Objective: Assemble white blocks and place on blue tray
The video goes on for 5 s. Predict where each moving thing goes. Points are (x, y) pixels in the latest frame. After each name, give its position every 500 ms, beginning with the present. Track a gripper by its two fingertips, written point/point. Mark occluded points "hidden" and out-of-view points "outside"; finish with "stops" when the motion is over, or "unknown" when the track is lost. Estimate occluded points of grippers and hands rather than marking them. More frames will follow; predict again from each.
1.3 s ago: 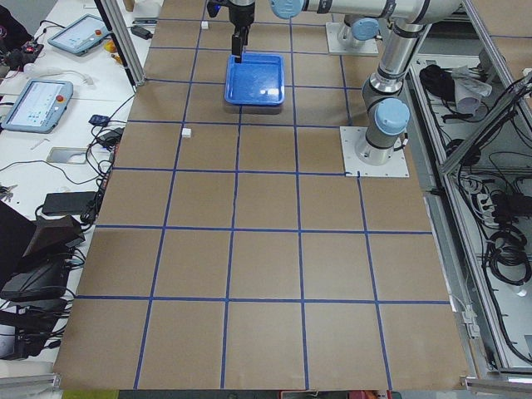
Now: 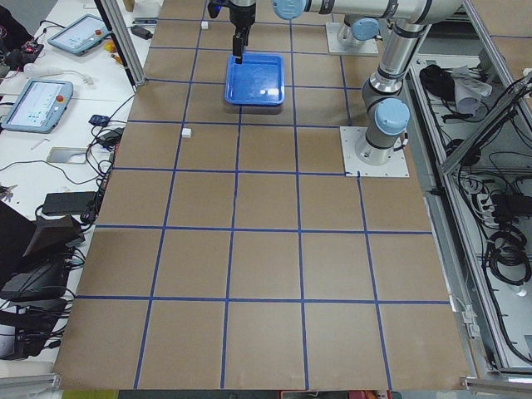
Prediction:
robot's left gripper: (239, 65)/(244, 48) (239, 65)/(245, 49) (235, 71)/(243, 54) (218, 89)/(232, 73) (197, 107)/(217, 98) (183, 115)/(205, 110) (177, 124)/(199, 122) (177, 128)/(199, 129) (178, 131)/(198, 132) stops
robot's right gripper: outside outside outside outside outside outside outside outside outside outside (232, 2)/outside

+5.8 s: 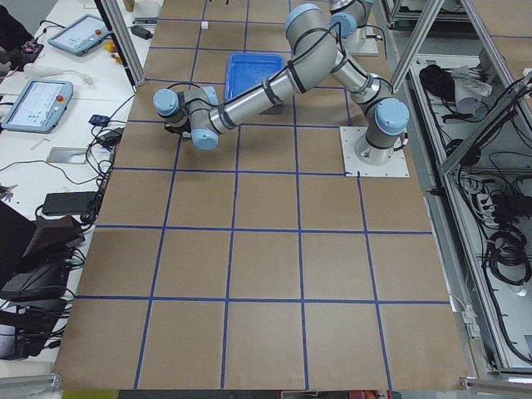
small white block: (186, 132) hidden hidden hidden (227, 83) (241, 77) (248, 78) (255, 79) (257, 80) stops
small white block: (205, 25) (205, 25) (205, 25) (205, 25) (205, 25) (205, 25) (205, 25) (205, 25) (207, 26) (211, 28) (214, 30)
robot's left gripper: (182, 134)/(196, 135) (185, 133)/(193, 134) (188, 121)/(196, 122) (206, 105)/(215, 105) (224, 86)/(232, 87) (239, 80)/(247, 81) (247, 83)/(255, 84) (252, 80)/(259, 81) (258, 83)/(265, 84) stops
robot's right gripper: (227, 7)/(212, 4) (221, 10)/(206, 7) (218, 17)/(202, 14) (215, 21)/(200, 18) (215, 25)/(200, 23) (214, 26)/(200, 24) (213, 27)/(200, 25) (209, 28)/(203, 27) (210, 26)/(204, 25) (211, 24)/(205, 24) (219, 31)/(213, 31)

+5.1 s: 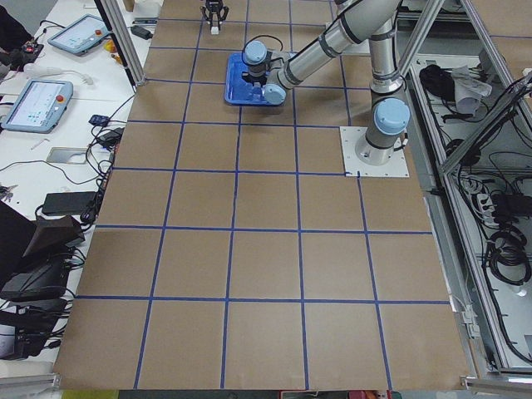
small white block: (214, 30) (227, 38) (239, 46) hidden hidden hidden hidden hidden hidden hidden hidden
robot's right gripper: (220, 33)/(214, 33) (234, 44)/(227, 44) (247, 54)/(240, 54) (255, 62)/(248, 62) (263, 68)/(256, 68) (266, 73)/(259, 72) (267, 76)/(260, 76) (267, 77)/(260, 76) (267, 78)/(260, 78) stops

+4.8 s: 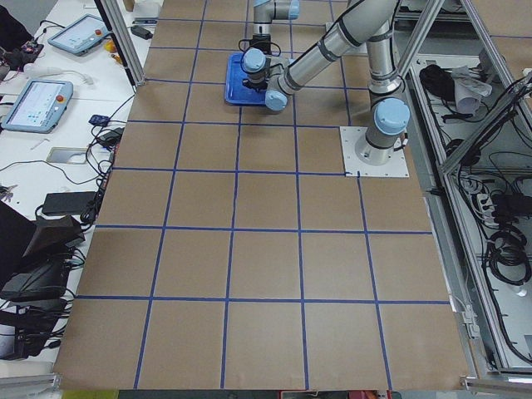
robot's left gripper: (257, 90)/(259, 91) (257, 90)/(259, 91) (256, 90)/(260, 90) (255, 90)/(261, 90) (255, 89)/(261, 89) (256, 88)/(261, 88) (255, 86)/(260, 86) (251, 81)/(256, 81) (244, 68)/(257, 67) (247, 52)/(266, 46) (249, 53)/(269, 43)
robot's right gripper: (267, 80)/(260, 80) (265, 81)/(258, 81) (267, 80)/(255, 79) (267, 76)/(252, 75) (266, 70)/(251, 68) (265, 60)/(251, 56) (260, 49)/(248, 44) (257, 34)/(251, 27) (260, 13)/(260, 4) outside outside

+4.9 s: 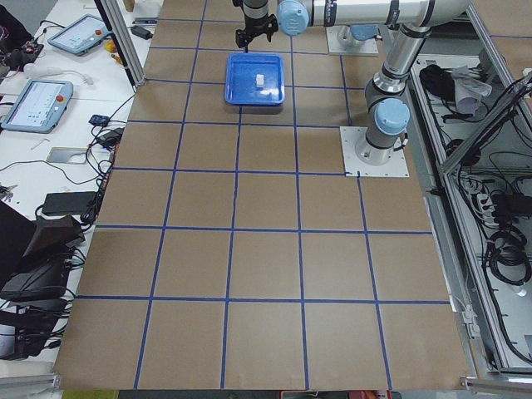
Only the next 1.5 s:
robot's left gripper: (247, 52)/(268, 42) (259, 59)/(276, 45) (264, 62)/(271, 46) (259, 62)/(264, 45)

